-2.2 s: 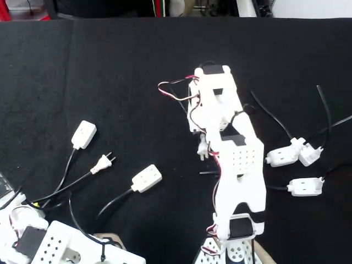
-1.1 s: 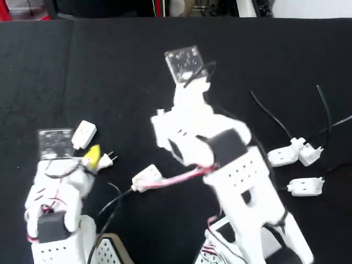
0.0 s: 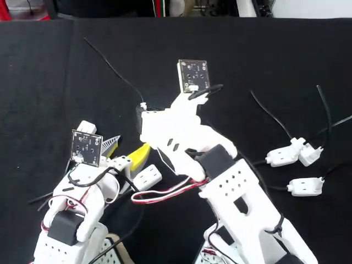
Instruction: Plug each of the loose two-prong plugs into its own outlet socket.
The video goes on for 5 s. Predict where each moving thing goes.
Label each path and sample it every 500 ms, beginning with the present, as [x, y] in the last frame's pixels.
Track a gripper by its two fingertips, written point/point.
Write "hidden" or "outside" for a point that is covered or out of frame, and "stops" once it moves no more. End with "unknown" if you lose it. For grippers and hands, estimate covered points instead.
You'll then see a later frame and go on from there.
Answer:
white two-prong plug: [146, 116] [142, 123] [145, 138] [151, 160] [158, 182] [161, 190] [161, 190] [171, 178] [185, 161] [190, 155] [190, 155]
left gripper: [120, 135]/[151, 142] [113, 136]/[144, 140] [104, 143]/[130, 146] [92, 157]/[109, 158] [80, 170]/[89, 171] [74, 177]/[79, 177] stops
right gripper: [141, 117]/[151, 112] [139, 123]/[149, 120] [144, 132]/[154, 129] [155, 142]/[165, 140] [166, 153]/[175, 151] [169, 162]/[180, 163] [169, 167]/[178, 168] [177, 157]/[183, 157] [184, 143]/[191, 141] [182, 141]/[194, 139] [181, 147]/[195, 144]

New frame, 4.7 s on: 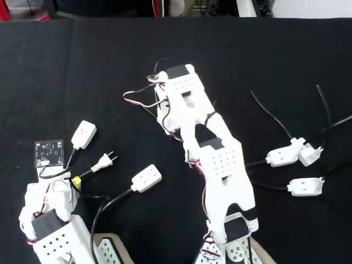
white two-prong plug: [190, 155] [190, 155] [189, 155] [179, 147] [161, 135] [143, 134] [141, 137] [149, 142] [157, 147] hidden hidden
left gripper: [73, 178]/[78, 178] [73, 178]/[78, 178] [73, 178]/[78, 178] [74, 177]/[80, 177] [81, 170]/[90, 172] [103, 142]/[124, 150] [110, 133]/[137, 143] [108, 136]/[135, 145] [106, 139]/[134, 147] [82, 156]/[98, 158] [70, 171]/[76, 169]
right gripper: [180, 144]/[195, 141] [181, 149]/[194, 146] [182, 150]/[193, 147] [172, 142]/[182, 139] [156, 133]/[165, 129] [139, 135]/[149, 131] [136, 139]/[146, 134] [144, 143]/[154, 139] [151, 148]/[161, 144] [154, 159]/[164, 155] [153, 167]/[162, 163]

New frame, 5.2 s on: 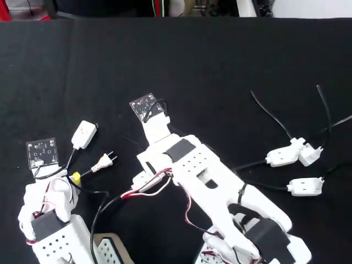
right gripper: [152, 168]/[162, 164] [154, 172]/[163, 167] [155, 172]/[164, 167] [154, 173]/[164, 168] [154, 171]/[163, 167] [158, 166]/[168, 161] [167, 160]/[176, 156] [175, 155]/[185, 151] [175, 155]/[186, 151] [176, 154]/[187, 150] [175, 152]/[186, 148]

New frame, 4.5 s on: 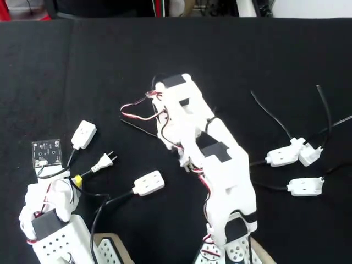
white two-prong plug: [183, 159] [182, 156] [181, 153] [168, 135] [158, 129] [148, 123] hidden hidden hidden hidden hidden
white outlet socket with black cord: [149, 184] [149, 184] [149, 184] [149, 184] [149, 184] [149, 184] [149, 184] [149, 184] [149, 184] [145, 183] [141, 183]
left gripper: [73, 176]/[79, 175] [73, 176]/[79, 175] [73, 176]/[79, 175] [79, 171]/[87, 170] [91, 154]/[108, 156] [104, 137]/[129, 142] [104, 133]/[128, 138] [96, 138]/[114, 140] [88, 143]/[100, 143] [76, 151]/[84, 150] [63, 160]/[68, 158]
right gripper: [176, 154]/[187, 150] [175, 152]/[186, 148] [175, 150]/[185, 146] [162, 130]/[171, 127] [152, 127]/[162, 124] [143, 123]/[153, 122] [142, 129]/[152, 127] [146, 140]/[156, 138] [150, 152]/[160, 148] [153, 162]/[163, 158] [155, 172]/[164, 168]

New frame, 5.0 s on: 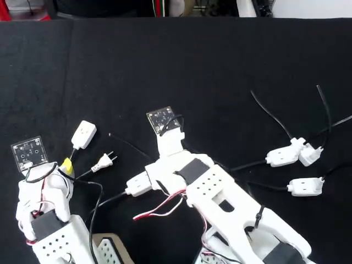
white two-prong plug: hidden hidden hidden hidden hidden hidden hidden hidden hidden [178, 158] [235, 139]
white outlet socket with black cord: [141, 183] [141, 184] [142, 185] [143, 184] [142, 185] [141, 185] [142, 186] [143, 190] [147, 193] [156, 190] [156, 190]
left gripper: [63, 160]/[68, 158] [63, 160]/[68, 158] [63, 160]/[68, 158] [63, 160]/[68, 158] [63, 160]/[68, 158] [63, 160]/[68, 158] [63, 160]/[68, 158] [63, 160]/[68, 158] [63, 160]/[68, 158] [72, 159]/[79, 158] [120, 161]/[129, 168]
right gripper: [155, 172]/[164, 168] [151, 172]/[160, 168] [146, 172]/[156, 168] [149, 170]/[159, 165] [148, 171]/[157, 167] [147, 171]/[156, 167] [148, 173]/[157, 169] [148, 177]/[157, 173] [151, 177]/[160, 172] [173, 159]/[183, 156] [230, 139]/[240, 139]

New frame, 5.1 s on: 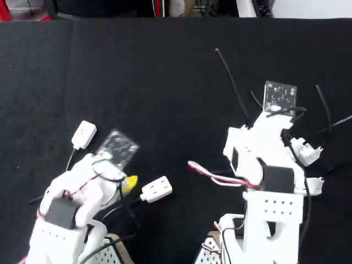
white outlet socket with black cord: [156, 190] [156, 190] [156, 190] [156, 190] [154, 183] [147, 162] [143, 148] stops
left gripper: [129, 167]/[137, 177] [144, 177]/[154, 193] [151, 184]/[160, 204] [146, 186]/[154, 206] [143, 180]/[150, 197] [135, 162]/[144, 177] [133, 153]/[146, 168] [116, 158]/[127, 167] [100, 162]/[109, 167] [87, 166]/[93, 167] [87, 166]/[93, 167]
right gripper: [237, 137]/[247, 138] [244, 139]/[254, 139] [248, 140]/[259, 140] [248, 140]/[259, 140] [248, 140]/[259, 140] [248, 140]/[259, 140] [248, 140]/[259, 140] [211, 140]/[221, 139] [174, 141]/[183, 138] [145, 141]/[153, 136] [145, 142]/[153, 137]

